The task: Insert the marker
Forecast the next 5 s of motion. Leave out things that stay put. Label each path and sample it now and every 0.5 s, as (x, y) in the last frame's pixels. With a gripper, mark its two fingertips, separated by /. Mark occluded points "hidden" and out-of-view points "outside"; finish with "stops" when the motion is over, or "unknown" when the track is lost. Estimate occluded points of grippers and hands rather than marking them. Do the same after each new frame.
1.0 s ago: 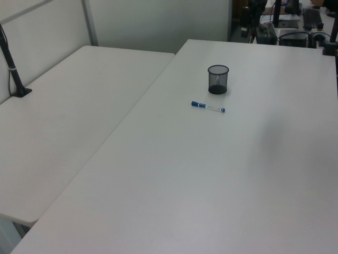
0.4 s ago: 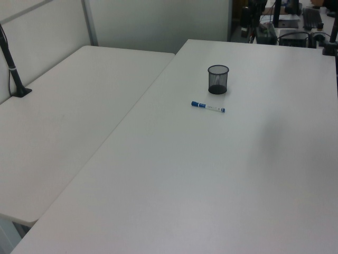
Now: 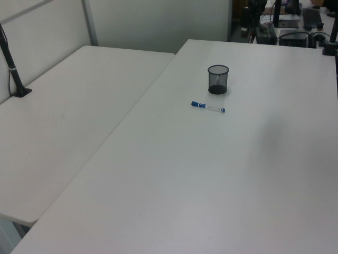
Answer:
blue and white marker: (208, 107) (208, 107) (208, 107) (208, 107) (208, 107) (208, 107) (208, 107) (203, 104) (203, 68) (214, 44) (220, 52)
gripper: (255, 26)/(244, 37) (254, 29)/(244, 39) (238, 49)/(232, 61) (218, 68)/(210, 80) (206, 86)/(196, 97) (201, 93)/(191, 103) (199, 100)/(191, 109) (192, 98)/(189, 100) (189, 60)/(186, 61) (204, 31)/(202, 32) (209, 40)/(207, 41)

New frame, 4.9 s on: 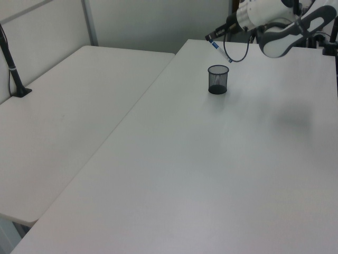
blue and white marker: (220, 51) (219, 56) (216, 59) (213, 62) (213, 67) (216, 72) stops
gripper: (209, 38)/(207, 39) (207, 42)/(205, 43) (204, 43)/(202, 44) (201, 47)/(199, 49) (201, 54)/(199, 55) (202, 58)/(201, 60) (210, 42)/(201, 48) (213, 26)/(200, 32) (223, 30)/(206, 35) (244, 31)/(224, 34) (243, 36)/(231, 44)

